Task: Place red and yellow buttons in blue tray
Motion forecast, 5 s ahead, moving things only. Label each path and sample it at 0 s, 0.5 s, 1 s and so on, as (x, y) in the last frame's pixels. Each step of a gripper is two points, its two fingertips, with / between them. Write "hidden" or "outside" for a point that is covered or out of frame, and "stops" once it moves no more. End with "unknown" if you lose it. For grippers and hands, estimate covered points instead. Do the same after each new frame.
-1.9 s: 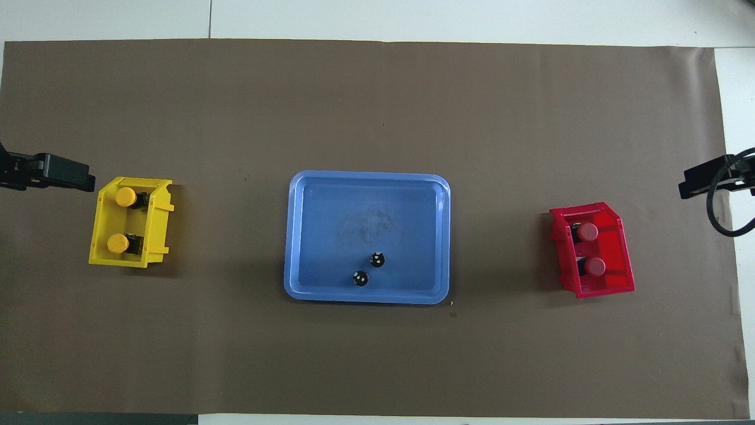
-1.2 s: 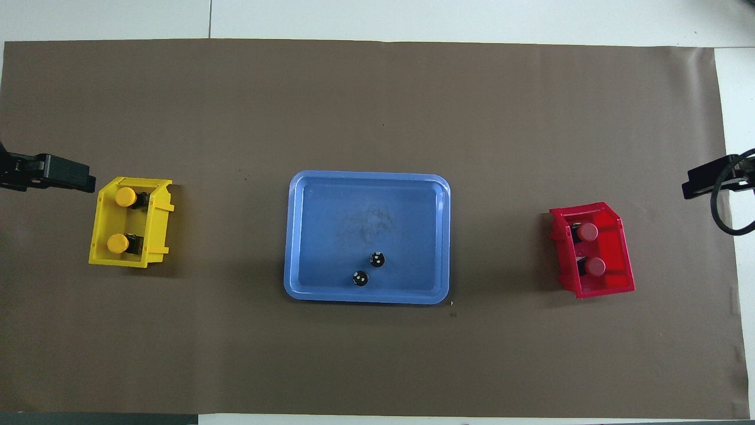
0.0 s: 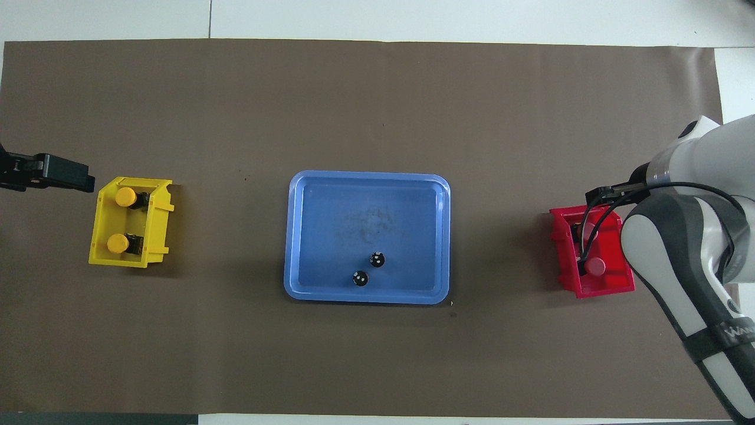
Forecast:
red button: (585, 233) (585, 233) (585, 233) (585, 233) hidden hidden (481, 188) hidden hidden hidden (386, 211)
yellow button: (124, 243) (124, 243) (124, 243) (124, 243) (124, 243) (124, 243) (124, 243) (124, 243) (124, 243) (122, 239) (113, 223)
robot's left gripper: (86, 183)/(22, 183) (98, 188)/(37, 188) (118, 206)/(64, 208) (124, 221)/(82, 225) (129, 226)/(92, 230) (133, 231)/(98, 236) (134, 234)/(102, 238) (132, 235)/(104, 239) (129, 235)/(105, 239) (123, 231)/(103, 234) (104, 213)/(82, 218)
robot's right gripper: (628, 197)/(592, 202) (609, 214)/(579, 218) (604, 222)/(576, 227) (602, 226)/(576, 231) (589, 226)/(570, 230) (614, 201)/(593, 206) (518, 180)/(496, 182) (408, 200)/(388, 199) (397, 204)/(378, 203) (400, 208)/(379, 208) (462, 161)/(421, 160)

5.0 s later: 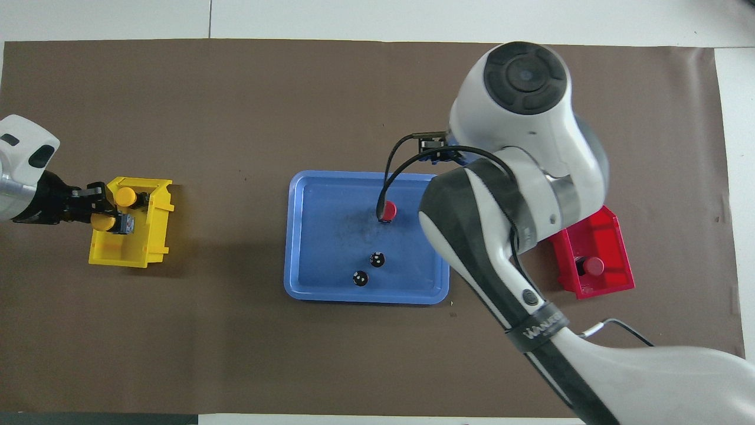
red button: (592, 267) hidden (592, 267) (592, 267) (592, 267) (592, 267) (592, 267) (591, 260) (551, 236) (505, 216) hidden
yellow button: (112, 222) (242, 213) (311, 215) (331, 215) (347, 215) stops
robot's left gripper: (110, 210)/(88, 216) (246, 199)/(226, 208) (315, 201)/(297, 210) (337, 199)/(319, 207) (353, 202)/(336, 210) (355, 202)/(336, 211) (355, 192)/(320, 209) (298, 176)/(254, 189) (184, 167)/(133, 172) (139, 174)/(93, 177) (137, 183)/(103, 187)
robot's right gripper: (477, 159)/(435, 159) (593, 205)/(553, 208) (625, 234)/(592, 239) (614, 242)/(584, 247) (609, 250)/(581, 256) (607, 256)/(580, 262) (604, 259)/(581, 265) (602, 255)/(583, 260) (597, 222)/(575, 228) (458, 204)/(437, 205) (429, 205)/(410, 205)

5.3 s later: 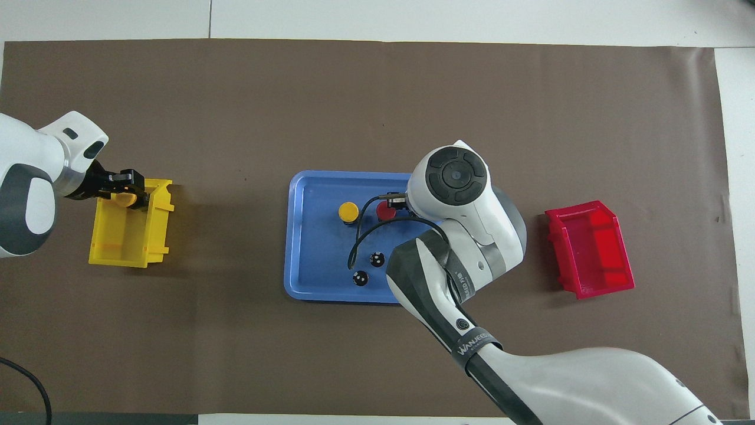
yellow button: (131, 197) (131, 197) (131, 197) (134, 198) (200, 199) (268, 201) (307, 214) (312, 218) stops
robot's left gripper: (138, 189)/(107, 192) (136, 189)/(107, 193) (135, 192)/(115, 194) (129, 190)/(109, 193) (170, 178)/(147, 185) (274, 189)/(254, 198) (318, 202)/(300, 211) (316, 208)/(298, 217) (316, 209)/(299, 217) (316, 211)/(299, 219) (322, 206)/(290, 221)
robot's right gripper: (430, 204)/(411, 204) (454, 194)/(409, 193) (560, 165)/(503, 159) (744, 183)/(675, 179) outside/(697, 192) outside/(706, 192) outside/(707, 193) outside/(707, 193) outside/(691, 193) stops

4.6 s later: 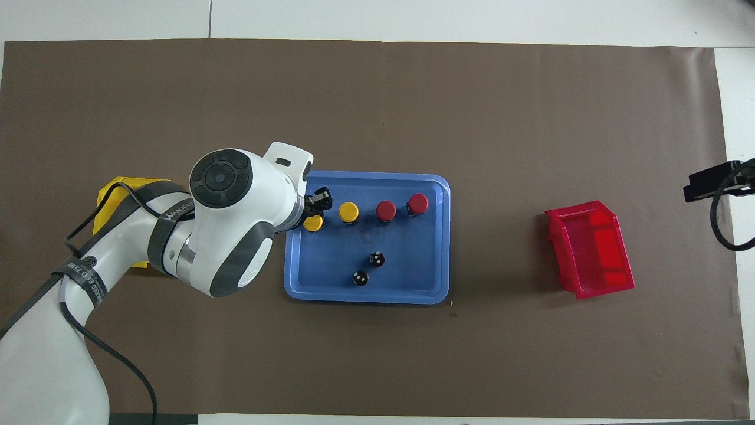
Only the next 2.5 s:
robot's left gripper: (318, 209)/(296, 220) (322, 202)/(284, 220) (285, 196)/(238, 208) (160, 182)/(102, 192) (98, 195)/(34, 197) (94, 195)/(31, 198)

